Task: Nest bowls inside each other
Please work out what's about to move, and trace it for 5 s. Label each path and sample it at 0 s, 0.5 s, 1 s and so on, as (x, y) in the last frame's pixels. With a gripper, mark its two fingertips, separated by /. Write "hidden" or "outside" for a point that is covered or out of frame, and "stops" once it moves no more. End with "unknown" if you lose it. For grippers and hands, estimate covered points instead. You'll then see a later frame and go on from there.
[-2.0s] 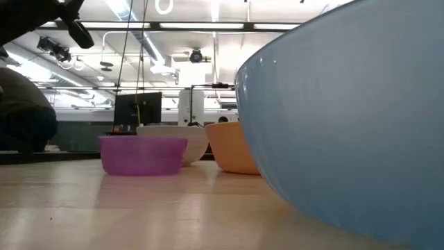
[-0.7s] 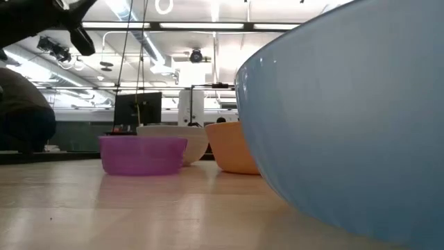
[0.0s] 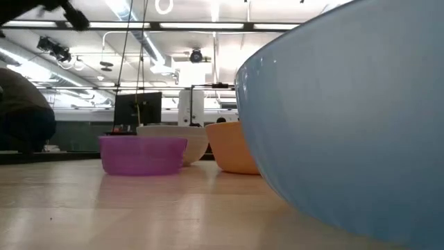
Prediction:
robot's left gripper: outside outside outside outside outside outside outside (153, 3)/outside (151, 0)/outside outside outside
robot's right gripper: outside outside outside outside outside outside outside (299, 27)/(290, 43) (272, 82)/(268, 96) (260, 128)/(260, 135) (257, 136)/(257, 137)

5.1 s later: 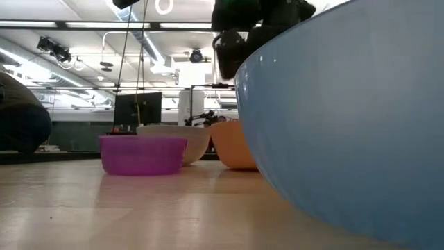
blue bowl: (378, 122) (378, 122) (376, 122) (368, 127) (363, 125) (362, 125) (362, 125) (362, 125) (362, 125) (362, 125) (365, 126)
orange bowl: (255, 142) (298, 73) (335, 24) (350, 56) hidden hidden hidden hidden hidden hidden (364, 101)
grey-beige bowl: hidden hidden hidden hidden hidden hidden hidden hidden hidden (368, 24) (378, 45)
robot's right gripper: (258, 130)/(258, 131) outside outside outside outside (430, 10)/(426, 26) outside outside outside outside outside

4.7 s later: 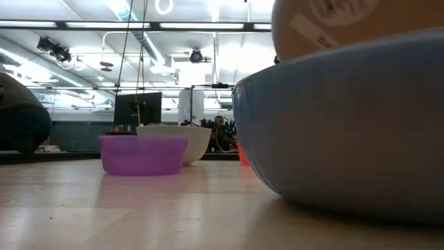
grey-beige bowl: (368, 24) (385, 59) (361, 80) stops
cream bowl: (173, 144) (173, 144) (173, 144) (173, 144) (173, 144) (173, 144) (173, 144) (173, 144) (172, 144) (202, 82) (242, 16)
robot's left gripper: outside outside (150, 42)/(152, 40) (139, 77)/(133, 75) (133, 115)/(128, 114) (133, 111)/(128, 110) (155, 111)/(144, 110) (140, 116)/(128, 113) (151, 145)/(139, 144) (172, 105)/(172, 105) outside
robot's right gripper: outside outside outside/(371, 6) outside outside outside/(327, 1) outside/(324, 6) outside/(325, 6) outside/(326, 6) (323, 9)/(331, 15) (317, 7)/(325, 12)

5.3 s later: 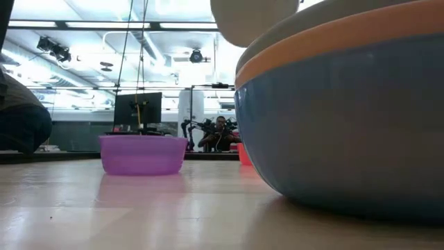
cream bowl: (255, 12) (288, 35) (316, 41) (333, 45) hidden hidden hidden hidden hidden hidden hidden
red plastic bowl: (258, 154) (258, 154) (258, 154) (258, 154) (258, 154) (258, 154) (258, 154) (258, 154) (258, 154) (261, 152) (273, 80)
robot's left gripper: outside outside outside outside outside outside outside outside (178, 2)/outside (178, 2)/outside (166, 12)/(167, 10)
robot's right gripper: outside outside outside outside outside (312, 17)/(316, 21) (256, 82)/(262, 88) (252, 126)/(261, 132) (244, 130)/(251, 135) (252, 158)/(258, 159) (259, 78)/(259, 78)

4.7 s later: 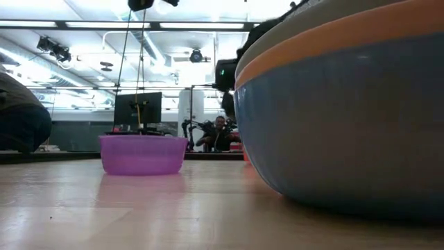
red plastic bowl: (262, 151) (281, 33) (302, 24) (319, 17) hidden hidden hidden hidden hidden hidden hidden
purple plastic bowl: (143, 155) (143, 155) (143, 155) (143, 155) (143, 155) (143, 155) (143, 155) (143, 155) (143, 155) (165, 126) (214, 62)
robot's left gripper: (176, 5)/(177, 2) (163, 17)/(164, 15) (152, 46)/(153, 44) (160, 52)/(161, 50) (146, 58)/(146, 56) (131, 118)/(132, 116) (155, 112)/(157, 109) (132, 124)/(140, 118) (127, 146)/(134, 141) (141, 152)/(142, 151) (219, 58)/(219, 58)
robot's right gripper: (258, 154)/(259, 154) (278, 12)/(278, 12) outside outside outside outside outside outside outside outside outside

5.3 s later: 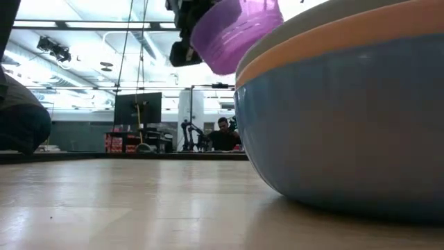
purple plastic bowl: (238, 32) (264, 14) (295, 22) (323, 49) hidden hidden hidden hidden hidden hidden hidden
robot's left gripper: (221, 61)/(221, 61) (245, 54)/(246, 54) (272, 42)/(275, 29) (273, 41)/(277, 19) (269, 26)/(273, 3) outside outside outside outside outside outside
robot's right gripper: outside outside outside outside outside (313, 20)/(316, 22) (297, 91)/(301, 92) (304, 117)/(310, 117) (313, 133)/(318, 131) (303, 151)/(309, 150) (319, 154)/(319, 154)

